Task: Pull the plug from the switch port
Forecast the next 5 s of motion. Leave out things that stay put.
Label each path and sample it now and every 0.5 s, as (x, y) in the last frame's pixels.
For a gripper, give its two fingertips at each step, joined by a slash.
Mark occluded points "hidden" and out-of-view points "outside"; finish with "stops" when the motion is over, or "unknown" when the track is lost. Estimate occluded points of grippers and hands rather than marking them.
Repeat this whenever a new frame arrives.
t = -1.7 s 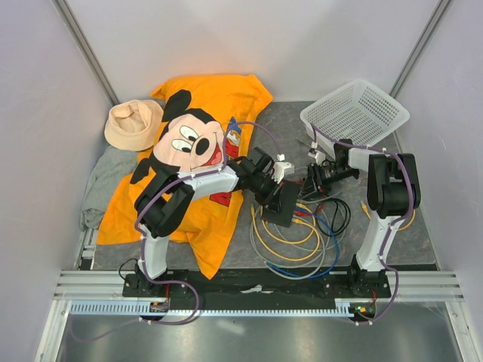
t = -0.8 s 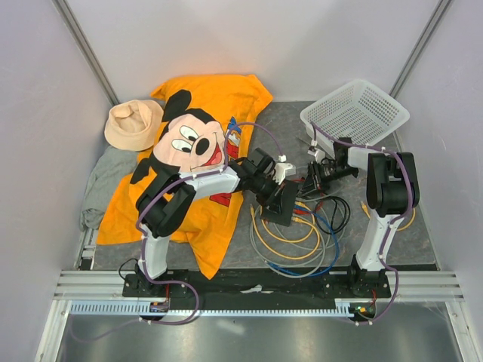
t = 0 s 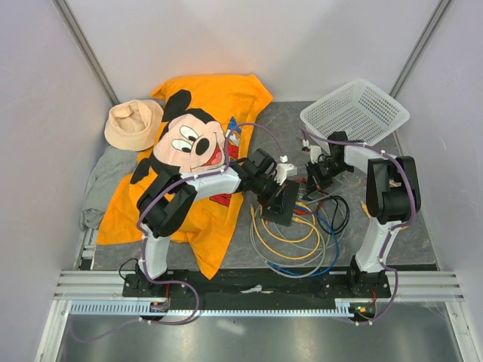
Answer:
black cable: (331, 213) (332, 212) (333, 212) (333, 212) (333, 212) (332, 211) (335, 206) (345, 202) (353, 202) (350, 198) (347, 199)
short yellow cable: (389, 213) (389, 213) (389, 213) (389, 213) (389, 213) (389, 213) (389, 213) (394, 212) (400, 210) stops
robot's left gripper: (282, 213)/(282, 213) (282, 213)/(282, 213) (281, 213)/(281, 213) (261, 206)/(261, 206) (257, 208)/(257, 208) (257, 207)/(257, 207) (259, 207)/(259, 207) stops
robot's right gripper: (306, 195)/(306, 195) (307, 192)/(307, 192) (308, 185)/(313, 182) (309, 199)/(313, 190) (312, 202)/(316, 192) (314, 201)/(315, 197) (322, 177)/(322, 177) (372, 168)/(372, 168) (397, 185)/(397, 185) (376, 184)/(388, 183) (372, 206)/(388, 204)

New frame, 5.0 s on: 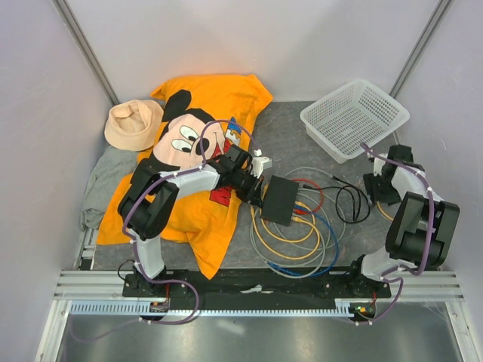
black cable: (347, 199) (348, 199) (326, 195) (325, 197) (326, 197) (326, 197) (330, 202) (335, 204) stops
short yellow cable: (401, 210) (400, 212) (377, 213) (369, 205) stops
robot's left gripper: (262, 206)/(262, 206) (261, 208)/(261, 208) (260, 208)/(260, 208) (257, 200)/(257, 200) (262, 190)/(262, 190) (266, 217)/(266, 217) (277, 207)/(277, 207) stops
robot's right gripper: (372, 206)/(388, 204) (372, 212)/(384, 209) (345, 207)/(345, 207) (336, 195)/(352, 185) (301, 171)/(311, 164) (295, 181)/(297, 181) (298, 195)/(303, 195) (298, 202)/(303, 201) (296, 202)/(300, 202) (292, 206)/(295, 206) (293, 205)/(296, 206)

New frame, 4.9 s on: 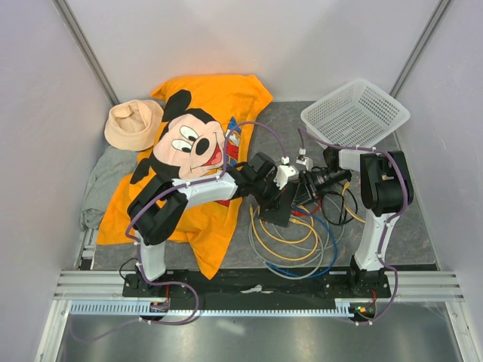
black network switch: (278, 202) (278, 202) (279, 202) (279, 202) (279, 202) (279, 202) (280, 201) (280, 201) (281, 200) (281, 198) (285, 189)
black cable: (337, 204) (339, 204) (340, 205) (341, 206) (341, 206) (341, 206) (340, 205) (340, 205) (338, 202) (337, 200) (337, 178)
short yellow cable: (368, 207) (369, 207) (370, 207) (371, 207) (371, 207) (371, 207) (371, 207) (371, 207) (371, 207) (371, 207) (369, 197)
looped yellow cable: (285, 229) (285, 229) (285, 229) (285, 229) (285, 229) (285, 229) (285, 229) (285, 229) (288, 222) (290, 217) (298, 206)
blue cable: (309, 247) (309, 247) (309, 247) (309, 247) (309, 247) (310, 247) (310, 247) (310, 247) (312, 245) (316, 240) (331, 217)
red cable: (307, 199) (307, 199) (307, 199) (307, 199) (307, 199) (307, 199) (308, 198) (308, 198) (307, 195) (307, 191) (301, 174)
grey cable: (295, 230) (295, 230) (295, 230) (295, 230) (295, 230) (295, 230) (296, 229) (296, 229) (297, 228) (299, 224) (307, 207)
robot's left gripper: (278, 208)/(278, 208) (278, 208)/(278, 208) (278, 208)/(278, 208) (278, 208)/(278, 208) (278, 208)/(278, 208) (279, 207)/(279, 207) (279, 207)/(279, 207) (279, 207)/(279, 207) (280, 206)/(280, 206) (279, 204)/(279, 204) (259, 182)/(267, 187)
robot's right gripper: (292, 206)/(296, 206) (294, 204)/(297, 205) (295, 205)/(297, 205) (296, 205)/(297, 205) (297, 205)/(298, 205) (298, 205)/(300, 205) (302, 204)/(303, 205) (303, 204)/(304, 204) (314, 172)/(314, 172) (317, 164)/(318, 163) (315, 172)/(324, 163)

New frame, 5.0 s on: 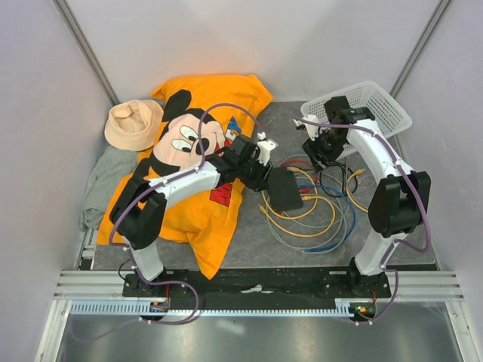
black network switch: (285, 189) (285, 189) (285, 189) (285, 189) (285, 189) (274, 203) (272, 206) (272, 205) (271, 202) (270, 201) (268, 199)
looped yellow cable: (298, 206) (298, 206) (298, 206) (298, 206) (298, 206) (291, 217) (290, 219) (290, 219) (287, 221) (278, 226) (272, 229)
blue cable: (331, 217) (331, 217) (331, 217) (331, 217) (331, 217) (324, 223) (322, 224) (322, 224) (317, 227) (300, 240) (289, 248)
red cable: (301, 174) (301, 174) (301, 174) (301, 174) (301, 174) (289, 184) (286, 186) (286, 186) (288, 189) (294, 198) (297, 204)
grey cable: (307, 207) (307, 207) (307, 207) (307, 207) (307, 207) (303, 214) (302, 215) (301, 215) (298, 218) (291, 227) (286, 233)
robot's left gripper: (261, 182)/(268, 187) (255, 187)/(264, 193) (259, 191)/(266, 193) (268, 195)/(270, 196) (261, 198)/(262, 199) (257, 198)/(258, 199) (260, 202)/(260, 202) (282, 226)/(282, 226) (274, 220)/(274, 220) (252, 214)/(252, 214) (258, 196)/(258, 196)
robot's right gripper: (315, 171)/(324, 162) (309, 189)/(318, 181) (306, 194)/(316, 187) (303, 192)/(312, 186) (291, 185)/(300, 180) (277, 193)/(287, 189) (280, 178)/(289, 176) (271, 157)/(274, 156) (261, 176)/(262, 176) (279, 176)/(283, 175) (285, 190)/(287, 188)

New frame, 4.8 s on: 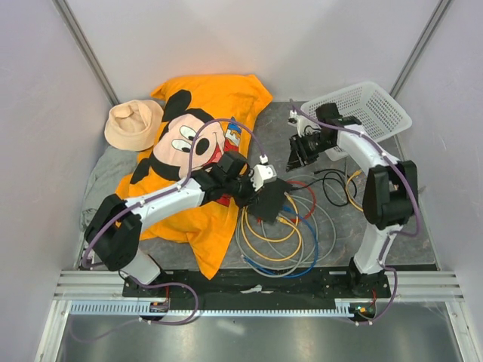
robot's right gripper: (286, 170)/(290, 168) (283, 206)/(286, 205) (291, 200)/(296, 199) (283, 207)/(290, 207) (283, 209)/(287, 209) (284, 208)/(288, 208) (285, 208)/(287, 208) (286, 208)/(288, 208) (286, 209)/(288, 209) (287, 206)/(289, 206) (285, 199)/(288, 200)

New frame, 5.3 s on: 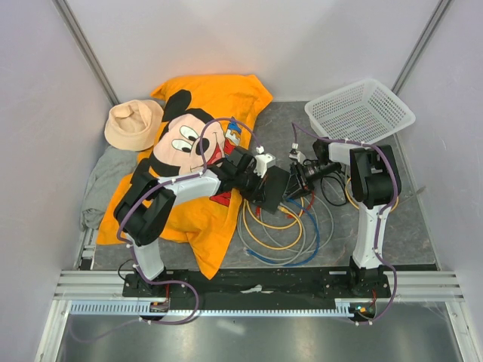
blue cable: (291, 238) (291, 238) (292, 239) (291, 244) (290, 247) (311, 235) (347, 225) (357, 218) (366, 211) (370, 207) (365, 199)
robot's left gripper: (265, 200)/(265, 200) (266, 200)/(266, 200) (266, 201)/(266, 201) (267, 199)/(267, 199) (267, 196)/(267, 196) (268, 198)/(268, 198) (272, 198)/(272, 198) (272, 200)/(272, 200) (257, 208)/(257, 208) (253, 207)/(253, 207) (254, 183)/(254, 183)
robot's right gripper: (284, 198)/(288, 200) (289, 200)/(289, 200) (290, 200)/(290, 200) (289, 205)/(289, 205) (293, 217)/(293, 217) (311, 182)/(311, 182) (352, 168)/(352, 168) (345, 170)/(346, 155) (300, 170)/(307, 164) (293, 196)/(293, 196) (293, 189)/(294, 189)

